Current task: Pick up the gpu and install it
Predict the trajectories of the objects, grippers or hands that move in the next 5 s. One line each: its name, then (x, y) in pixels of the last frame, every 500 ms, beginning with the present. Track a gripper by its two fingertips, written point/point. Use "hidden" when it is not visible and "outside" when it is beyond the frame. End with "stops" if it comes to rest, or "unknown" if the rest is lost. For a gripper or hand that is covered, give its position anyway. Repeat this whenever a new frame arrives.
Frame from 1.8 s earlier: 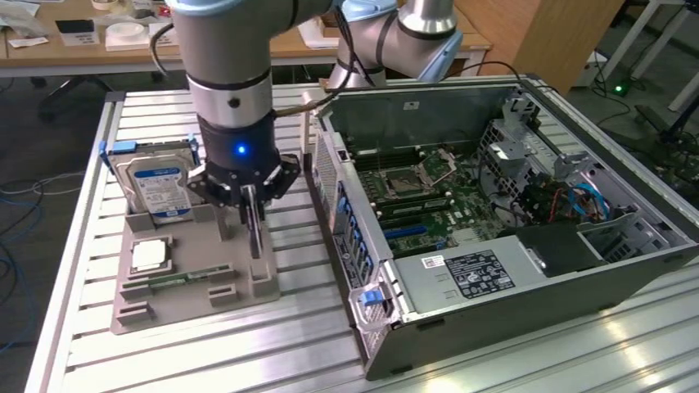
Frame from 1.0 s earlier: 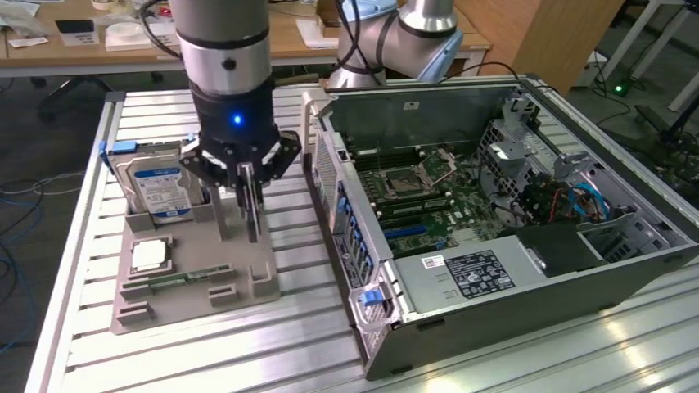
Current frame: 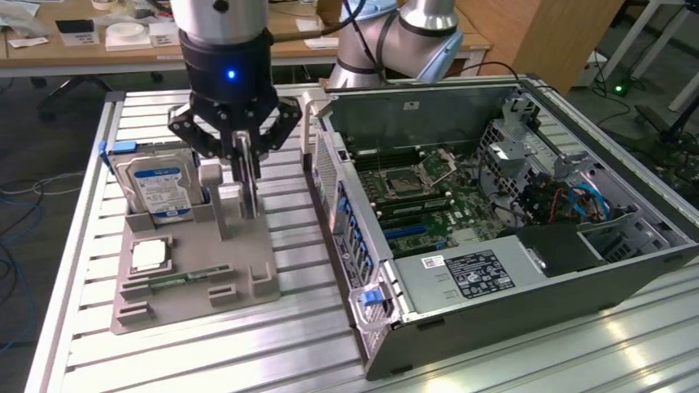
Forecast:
graphics card: (246, 165) (244, 150) (242, 135) (239, 119) (237, 114) (239, 112) (243, 111) (258, 110) (275, 109) (288, 108) (302, 107)
gripper: (254, 173)/(238, 174) (252, 158)/(235, 160) (250, 143)/(233, 145) (249, 127)/(231, 128) (245, 123)/(227, 124) (245, 122)/(226, 123) (253, 122)/(234, 123) (267, 120)/(249, 122) (283, 119)/(266, 120) (296, 119)/(279, 121) (303, 120)/(286, 121)

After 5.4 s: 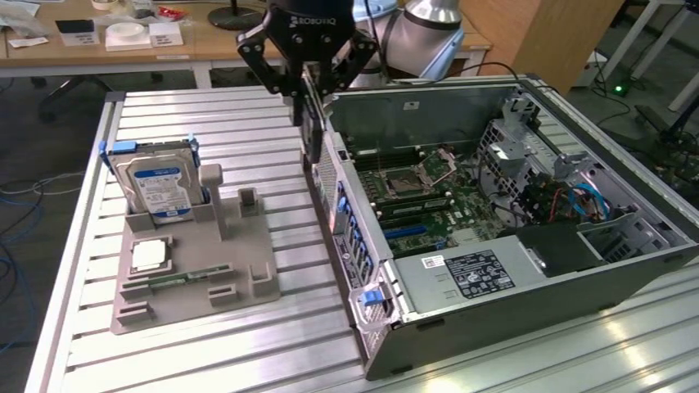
graphics card: (312, 107) (329, 106) (346, 104) (360, 104) (375, 103) (385, 103) (393, 102) (407, 102) (422, 101) (437, 101) (453, 100)
gripper: (315, 119)/(299, 120) (331, 119)/(315, 120) (348, 118)/(332, 119) (362, 117)/(347, 118) (375, 117)/(360, 118) (385, 116)/(371, 117) (390, 117)/(376, 117) (406, 116)/(392, 116) (422, 115)/(408, 115) (438, 114)/(425, 115) (453, 113)/(440, 114)

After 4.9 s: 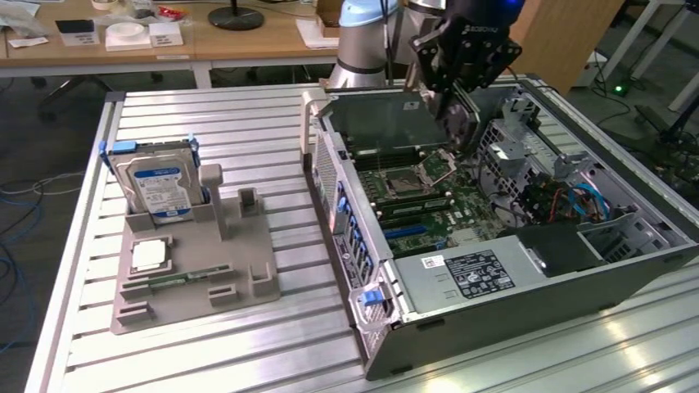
graphics card: (449, 100) (465, 99) (480, 98) (492, 97) stops
gripper: (450, 113)/(437, 114) (465, 112)/(452, 113) (479, 112)/(467, 112) (493, 111)/(482, 111) stops

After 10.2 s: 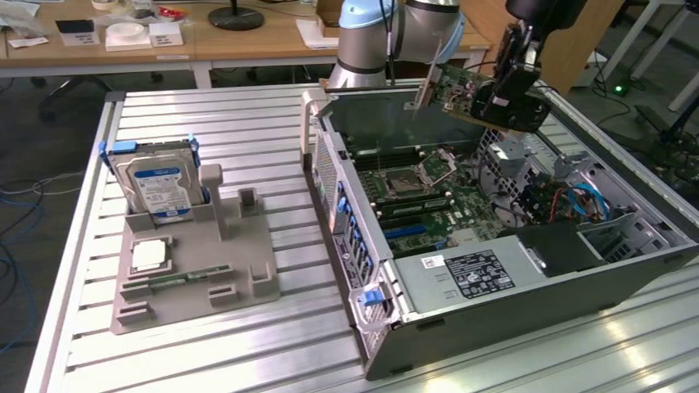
gripper: (490, 109)/(490, 116) (489, 109)/(491, 117) (489, 109)/(491, 117) (488, 110)/(492, 117) (488, 110)/(493, 118) (489, 111)/(494, 119) (488, 113)/(493, 121) (485, 116)/(492, 124) (482, 117)/(489, 125) (478, 114)/(483, 123) (476, 119)/(482, 128)

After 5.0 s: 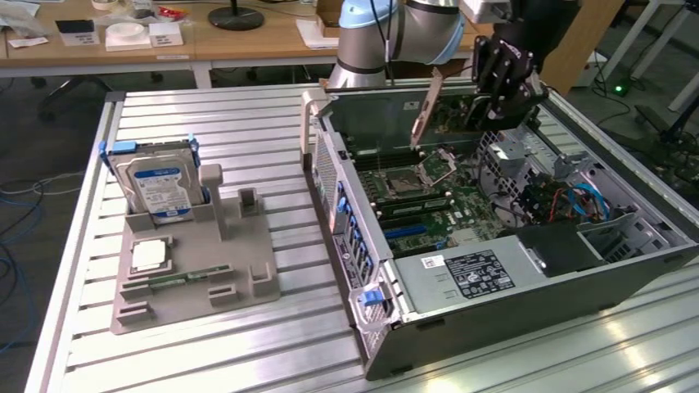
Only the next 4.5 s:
graphics card: (476, 110) (472, 118) (466, 125) (461, 131) (456, 136) (452, 142) (447, 147) (444, 152) (440, 158) (437, 163)
gripper: (476, 119)/(482, 128) (472, 124)/(478, 133) (464, 130)/(470, 139) (462, 137)/(468, 146) (459, 143)/(465, 152) (451, 149)/(456, 158) (448, 154)/(453, 163) (443, 159)/(448, 168) (441, 164)/(446, 173) (438, 169)/(444, 178)

